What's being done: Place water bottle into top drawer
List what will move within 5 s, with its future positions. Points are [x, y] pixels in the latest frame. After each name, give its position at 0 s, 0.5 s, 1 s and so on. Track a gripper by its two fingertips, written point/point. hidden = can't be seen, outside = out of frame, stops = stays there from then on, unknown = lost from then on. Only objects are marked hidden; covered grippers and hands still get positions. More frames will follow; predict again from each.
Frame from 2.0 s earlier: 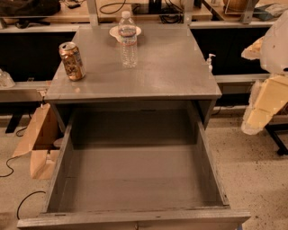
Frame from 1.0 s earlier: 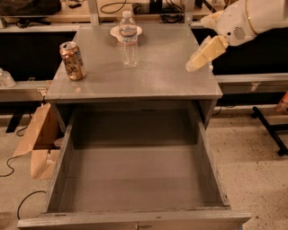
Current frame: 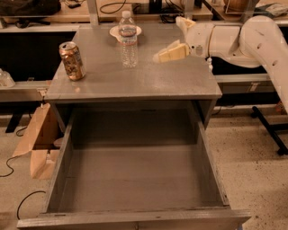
clear plastic water bottle: [128, 41] [128, 41] [128, 41] [128, 41] [128, 41] [119, 43] [115, 44] [114, 44] [117, 43] [109, 73] [103, 97]
robot gripper: [155, 59]/[177, 19] [144, 51]/[166, 17] [133, 43]/[156, 14] [124, 45]/[146, 20] [116, 45]/[133, 26] [110, 49]/[120, 37] [108, 51]/[114, 41] [107, 51]/[113, 41] [108, 50]/[115, 40] [100, 82]/[109, 69] [95, 108]/[104, 92]

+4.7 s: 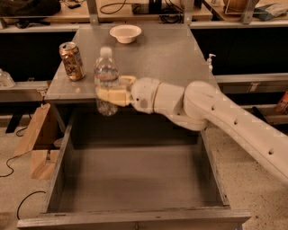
clear plastic water bottle: [107, 83] [101, 104] [96, 126] [99, 132] [101, 139] [102, 143] [102, 141] [100, 144] [98, 159] [97, 172] [99, 175]
robot gripper: [98, 93]/[107, 79] [94, 115]/[102, 99] [90, 137]/[97, 119] [93, 142]/[99, 125] [96, 148]/[101, 130] [97, 151]/[101, 134] [96, 149]/[101, 133] [96, 159]/[106, 126] [108, 163]/[118, 120] [129, 158]/[135, 110] [159, 146]/[159, 93]

